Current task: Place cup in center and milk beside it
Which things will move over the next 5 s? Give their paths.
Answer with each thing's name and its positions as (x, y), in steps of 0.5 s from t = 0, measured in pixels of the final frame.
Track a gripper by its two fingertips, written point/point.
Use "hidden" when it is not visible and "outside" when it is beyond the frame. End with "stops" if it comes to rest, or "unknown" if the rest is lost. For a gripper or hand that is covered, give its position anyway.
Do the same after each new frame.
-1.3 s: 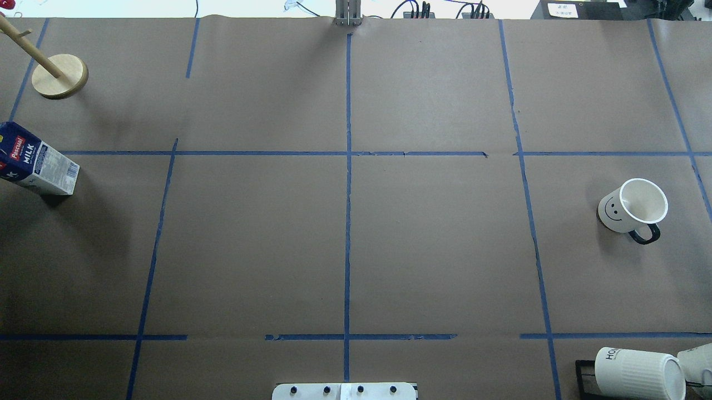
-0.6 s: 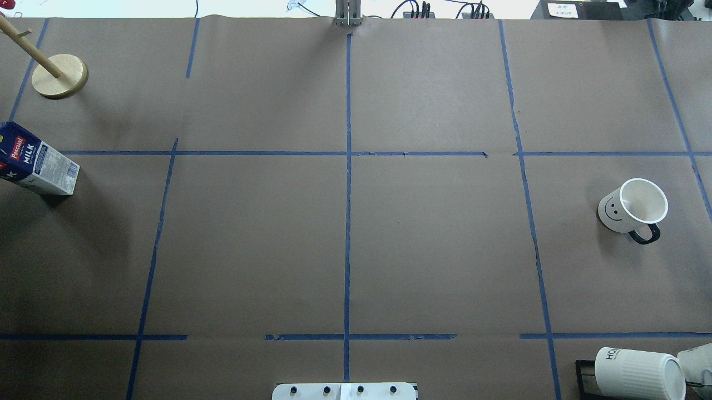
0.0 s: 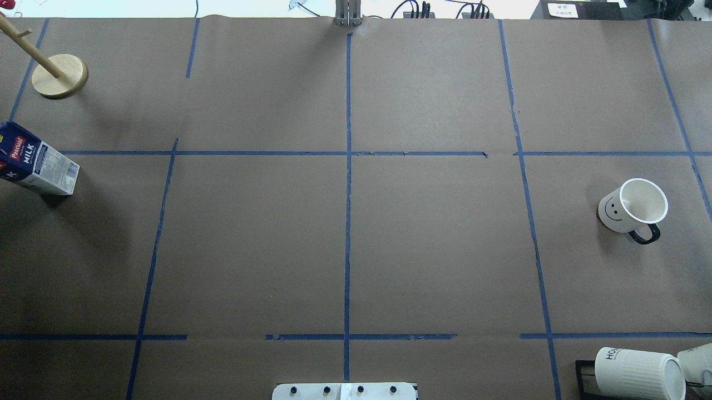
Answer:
white smiley mug with black handle: (633, 208) (633, 208) (633, 208) (633, 208) (633, 208) (627, 205) (574, 196) (457, 183) (380, 176) (368, 181) (369, 184)
robot's right gripper: outside outside outside (671, 195)/(706, 189) (647, 199)/(682, 193) (642, 198)/(657, 196) (613, 185)/(616, 185) (474, 177)/(477, 177) (400, 176)/(403, 176) (389, 182)/(392, 183) (372, 177)/(396, 180)

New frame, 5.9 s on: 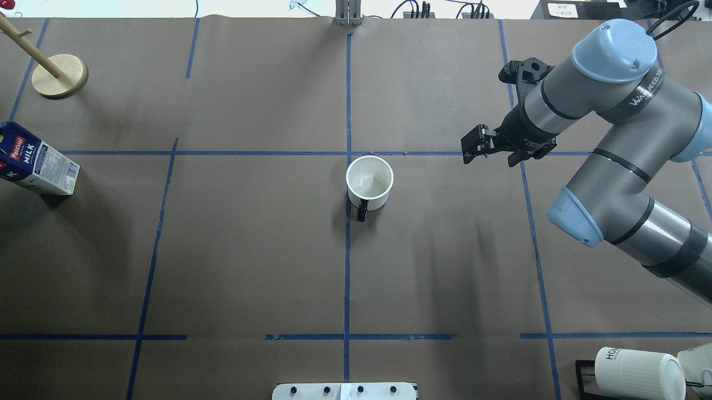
blue and white milk carton: (36, 161) (36, 161) (36, 160) (49, 137) (158, 150) (274, 172) (315, 180) (326, 184) stops
robot's left gripper: outside/(6, 145) outside/(22, 152) outside/(30, 162) (19, 135)/(39, 135) (189, 154)/(210, 154) (293, 173)/(313, 172) (314, 184)/(334, 184) (310, 184)/(341, 183) (284, 159)/(333, 155) (150, 140)/(199, 145) outside
robot's right gripper: (466, 160)/(506, 162) (467, 163)/(508, 165) (464, 167)/(505, 169) (464, 167)/(505, 169) (499, 166)/(540, 167) (520, 168)/(561, 167) (521, 169)/(561, 168) (520, 169)/(561, 168) (528, 163)/(569, 162) (627, 130)/(668, 125) outside

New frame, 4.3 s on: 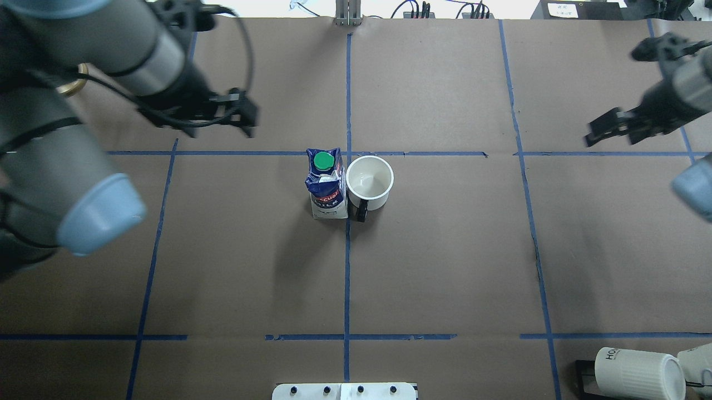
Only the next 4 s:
robot's left gripper: (204, 144)/(254, 143) (5, 123)/(50, 140) outside outside outside outside outside outside outside
robot's right gripper: (584, 143)/(625, 140) outside outside outside outside outside outside stops

